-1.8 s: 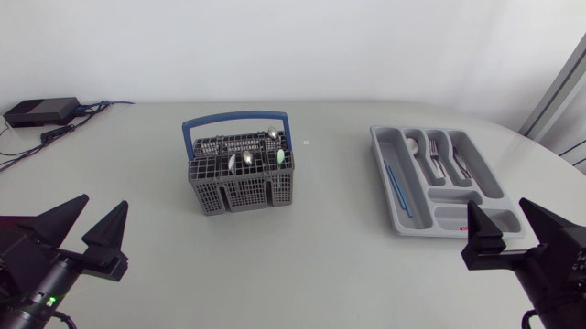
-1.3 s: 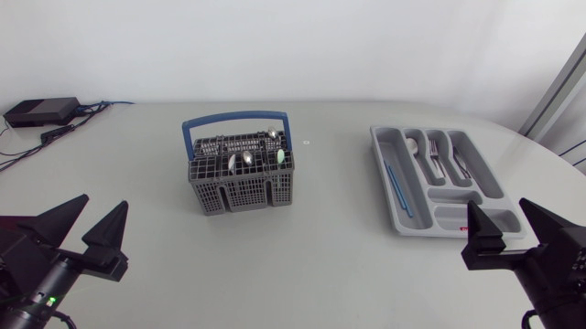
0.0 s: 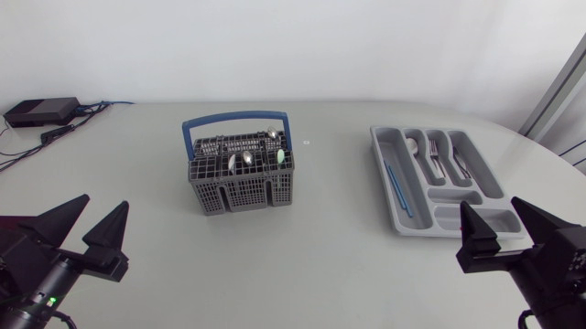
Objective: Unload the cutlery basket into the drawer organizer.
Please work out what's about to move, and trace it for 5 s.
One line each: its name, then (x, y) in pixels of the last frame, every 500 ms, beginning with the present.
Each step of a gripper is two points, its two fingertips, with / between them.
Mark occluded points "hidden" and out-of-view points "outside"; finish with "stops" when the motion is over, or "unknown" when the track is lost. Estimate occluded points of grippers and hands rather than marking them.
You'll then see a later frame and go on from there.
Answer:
gray cutlery basket with blue handle: (241, 170) (241, 170) (241, 170) (241, 170) (241, 170) (240, 170) (240, 170) (239, 170) (255, 192) (274, 217) (274, 217)
white plastic spoon: (233, 174) (233, 174) (233, 174) (233, 174) (233, 174) (233, 174) (232, 174) (232, 174) (245, 196) (261, 221) (261, 221)
mint green spoon: (279, 168) (279, 168) (279, 168) (279, 168) (279, 168) (279, 168) (278, 169) (277, 169) (296, 200) (315, 233) (315, 233)
robot's left gripper: (94, 200)/(142, 209) (94, 200)/(142, 209) (94, 200)/(142, 209) (85, 196)/(134, 204) (88, 169)/(135, 173) (135, 154)/(174, 164) (177, 142)/(206, 155) (194, 142)/(202, 145) (210, 156)/(218, 161) (218, 170)/(239, 189) (195, 164)/(224, 200)
robot's right gripper: (458, 204)/(512, 201) (458, 204)/(512, 201) (458, 204)/(512, 201) (454, 204)/(508, 200) (449, 193)/(503, 187) (423, 176)/(472, 166) (386, 189)/(423, 166) (370, 198)/(403, 172) (373, 200)/(406, 173) (357, 214)/(387, 181) (335, 221)/(362, 190)

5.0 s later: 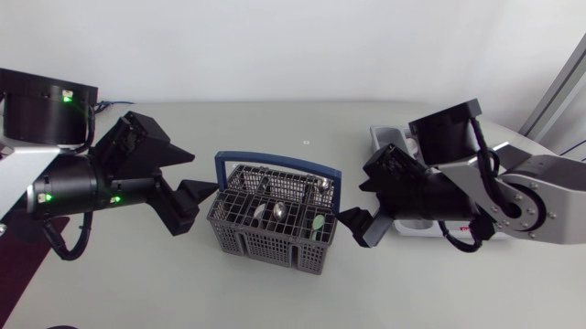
white plastic spoon: (261, 221) (262, 219) (264, 217) (265, 215) hidden hidden hidden hidden hidden hidden (260, 200)
mint green spoon: (315, 233) (317, 229) (318, 225) stops
robot's left gripper: (195, 164)/(224, 200) (208, 179)/(232, 222) (213, 183)/(236, 226) (229, 201)/(251, 246) (244, 190)/(268, 226) (254, 196)/(265, 209) (259, 205)/(263, 210) (257, 196)/(260, 199) (253, 184)/(257, 188) (247, 176)/(251, 180) (248, 181)/(255, 187)
robot's right gripper: (335, 221)/(362, 190) (327, 202)/(352, 173) (320, 192)/(345, 164) (343, 193)/(373, 159) (342, 197)/(375, 163) (344, 203)/(376, 168) (346, 212)/(378, 177) stops

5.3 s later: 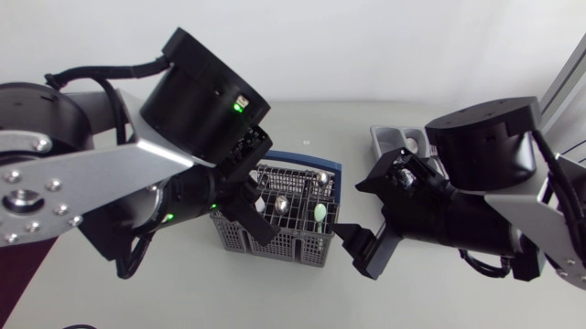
white plastic spoon: (259, 201) (257, 189) (274, 155) (306, 174) (316, 172) (319, 164) (317, 167) (316, 170) (313, 171) (310, 170) (403, 291)
robot's left gripper: (245, 184)/(251, 191) (245, 176)/(252, 183) (256, 146)/(263, 151) (291, 165)/(298, 167) (300, 167)/(307, 169) (305, 161)/(312, 162) (306, 162)/(313, 163) (306, 162)/(315, 164) (306, 160)/(316, 162) (303, 156)/(313, 158) (308, 150)/(319, 153)
robot's right gripper: (328, 230)/(358, 189) (320, 239)/(349, 197) (326, 224)/(360, 177) (317, 208)/(353, 165) (304, 186)/(337, 151) (308, 178)/(325, 160) (312, 176)/(320, 168) (311, 178)/(316, 173) (310, 181)/(315, 176) (308, 181)/(313, 176) (302, 212)/(314, 192)

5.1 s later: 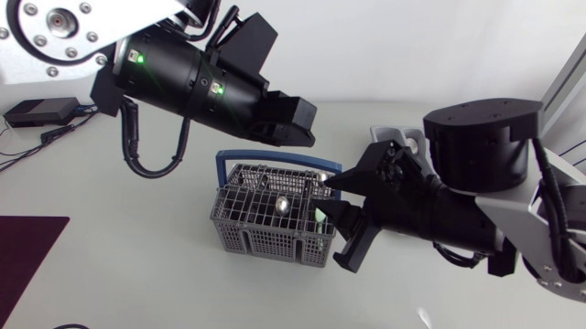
white plastic spoon: (426, 321) (515, 327) stops
robot's left gripper: (308, 151)/(319, 153) (293, 160)/(303, 165) (271, 181)/(293, 202) (267, 198)/(292, 228) (278, 214)/(302, 250) (289, 220)/(315, 256) (301, 218)/(328, 254) (302, 218)/(330, 255) (304, 219)/(332, 257) stops
robot's right gripper: (309, 205)/(323, 186) (354, 230)/(367, 204) (453, 288)/(456, 241) outside/(483, 289) outside/(492, 300) (505, 326)/(489, 286) (508, 315)/(495, 278) (524, 314)/(529, 281) outside/(536, 301) outside/(500, 319) outside

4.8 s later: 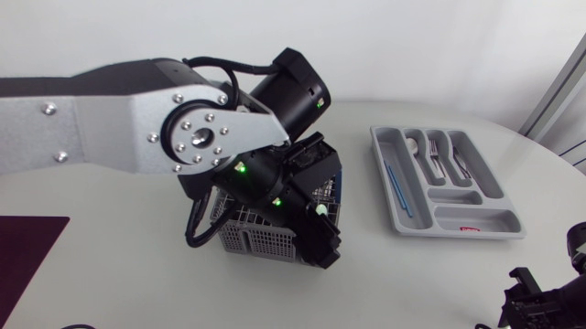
white plastic spoon: (515, 327) hidden (482, 323) (485, 279) (487, 235) (491, 215) (490, 214) (485, 208) (483, 195) (481, 202) (480, 215)
robot's right gripper: outside outside outside (489, 289)/(489, 288) (485, 237)/(486, 237) (489, 219)/(490, 220) (484, 219)/(488, 221) (479, 218)/(481, 219) (482, 198)/(483, 199) (484, 193)/(486, 194) (479, 209)/(480, 211)

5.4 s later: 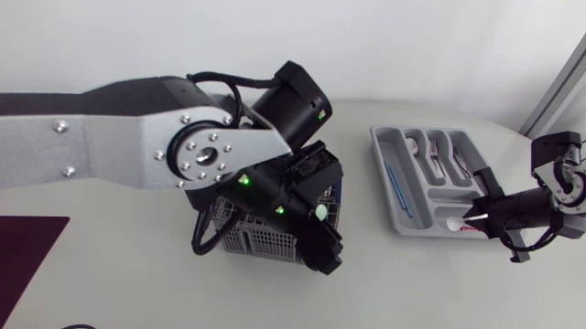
mint green spoon: (320, 225) (320, 225) (320, 225) (320, 225) (320, 225) (320, 225) (320, 225) (321, 223) (324, 218) (326, 213) (328, 210)
robot's left gripper: (307, 226)/(334, 263) (305, 226)/(331, 262) (304, 228)/(330, 264) (292, 204)/(320, 237) (296, 210)/(324, 242) (311, 212)/(335, 235) (319, 220)/(327, 227) (323, 220)/(326, 223) (323, 208)/(326, 210) (325, 192)/(329, 194) (332, 223)/(335, 226)
robot's right gripper: (465, 221)/(465, 223) (467, 217)/(467, 219) (463, 204)/(469, 221) (414, 181)/(439, 204) (385, 204)/(413, 207) (373, 218)/(396, 209) (375, 224)/(397, 212) (371, 233)/(393, 217) (366, 240)/(388, 218) (369, 250)/(390, 210) (363, 279)/(377, 216)

